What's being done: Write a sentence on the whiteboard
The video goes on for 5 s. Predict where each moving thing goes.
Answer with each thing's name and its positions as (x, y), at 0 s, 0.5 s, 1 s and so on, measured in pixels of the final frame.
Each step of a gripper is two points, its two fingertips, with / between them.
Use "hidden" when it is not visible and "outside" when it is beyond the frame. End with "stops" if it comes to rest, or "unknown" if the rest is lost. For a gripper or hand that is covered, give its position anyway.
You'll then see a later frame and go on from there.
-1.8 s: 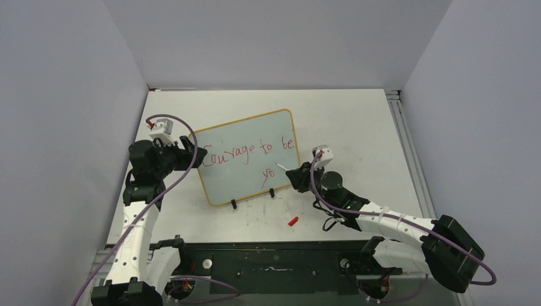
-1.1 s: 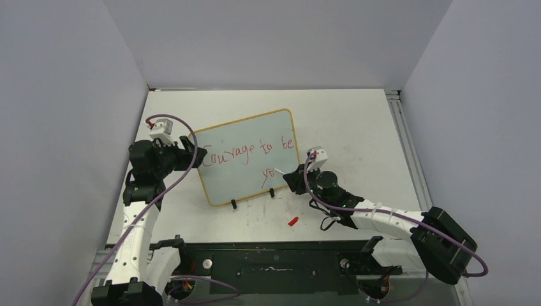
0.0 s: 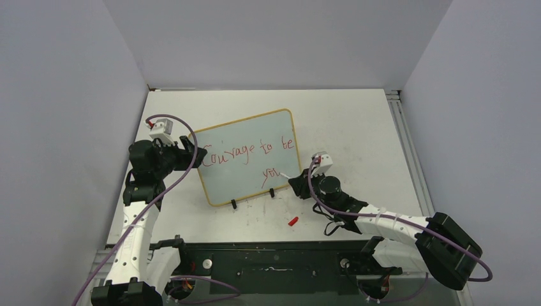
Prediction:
white marker pen: (292, 180) (290, 174) (293, 179) (297, 181) (299, 180) (299, 180) (304, 173) (315, 165) (326, 170) (331, 172) (334, 172)
robot's left gripper: (189, 151)/(205, 150) (189, 151)/(205, 150) (189, 151)/(205, 150) (189, 151)/(205, 150) (189, 151)/(205, 150) (189, 151)/(205, 150) (184, 150)/(201, 149) (210, 150)/(226, 155) (262, 207)/(273, 216) (282, 223)/(291, 232) (289, 222)/(297, 231)
robot's right gripper: (290, 179)/(293, 179) (289, 173)/(292, 172) (292, 180)/(294, 179) (297, 179)/(299, 179) (298, 180)/(301, 180) (297, 181)/(300, 180) (301, 170)/(303, 169) (312, 165)/(315, 164) (326, 170)/(329, 170) (330, 172)/(333, 171) (333, 172)/(336, 172)

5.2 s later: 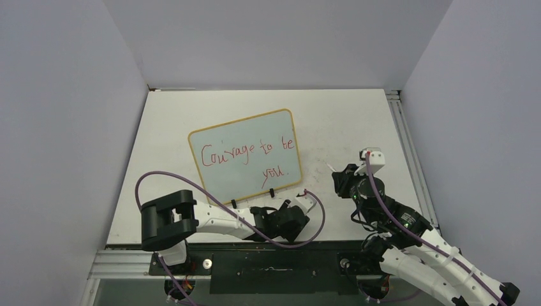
white marker pen: (336, 173) (336, 174) (337, 175) (323, 176) (305, 171) (290, 185) (287, 193) (288, 195) stops
red marker cap: hidden hidden hidden (268, 175) (260, 185) (263, 204) (263, 205) stops
robot's left gripper: (289, 221)/(298, 230) (290, 221)/(297, 227) (293, 221)/(294, 222) (276, 193)/(277, 194) (255, 188)/(257, 190) (259, 206)/(260, 208) (259, 206)/(260, 209) stops
robot's right gripper: (334, 174)/(337, 174) (335, 175)/(338, 175) (336, 176)/(339, 176) (324, 178)/(327, 177) (303, 172)/(305, 171) (290, 186)/(291, 184) (290, 193)/(291, 192) stops

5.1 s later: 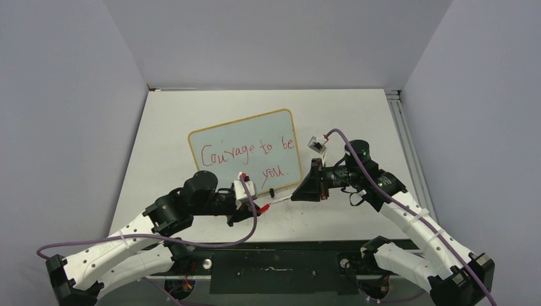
white marker pen: (288, 198) (287, 199) (287, 199) (287, 199) (287, 199) (287, 199) (287, 199) (287, 199) (285, 201) (283, 204) (278, 210)
robot's right gripper: (291, 198)/(292, 196) (290, 199)/(291, 197) (290, 199)/(290, 198) (290, 199)/(291, 197) (291, 198)/(291, 196) (291, 198)/(291, 196) (291, 198)/(291, 196) (291, 199)/(292, 197) (289, 199)/(290, 198) (285, 204)/(286, 202) (278, 212)/(279, 210)

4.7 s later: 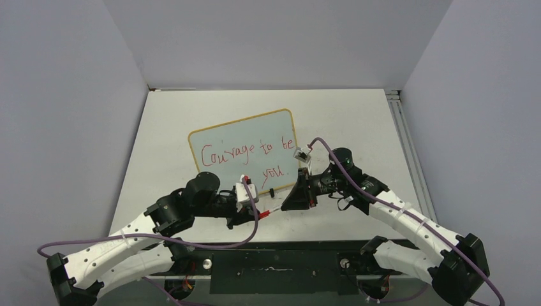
white marker pen: (280, 208) (276, 212) (277, 211) (282, 194) (278, 189) (279, 190) (279, 191) (278, 190) (276, 188) (273, 188) (280, 179)
red marker cap: (264, 215) (260, 218) (260, 216) (264, 193) (262, 187) (262, 189) (262, 190) (261, 189) (259, 186) (256, 184) (265, 172)
robot's left gripper: (260, 214)/(260, 216) (256, 217)/(257, 220) (252, 193)/(260, 218) (247, 178)/(261, 190) (255, 182)/(260, 186) (257, 182)/(259, 185) (259, 183)/(260, 184) (260, 184)/(260, 185) (259, 181)/(259, 182) (257, 177)/(257, 178) (256, 175)/(256, 176)
robot's right gripper: (281, 208)/(282, 207) (277, 212)/(277, 211) (278, 213)/(278, 211) (283, 195)/(283, 193) (282, 190)/(281, 189) (282, 192)/(282, 190) (281, 192)/(281, 190) (281, 192)/(280, 190) (278, 190)/(277, 188) (274, 188)/(273, 186) (272, 191)/(271, 189)

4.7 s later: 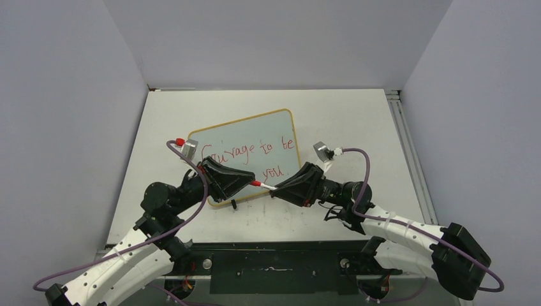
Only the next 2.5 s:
white marker pen: (271, 188) (288, 170) (305, 164) (319, 176) (320, 190) (320, 192)
red marker cap: (255, 183) (274, 161) (293, 152) (312, 164) (315, 178) (315, 178)
robot's left gripper: (256, 175)/(256, 177) (255, 177)/(260, 186) (216, 154)/(238, 164) (184, 160)/(213, 161) stops
robot's right gripper: (272, 191)/(271, 189) (276, 183)/(276, 181) (311, 161)/(314, 160) (319, 177)/(322, 177) (318, 185)/(321, 186) (315, 182)/(333, 185)

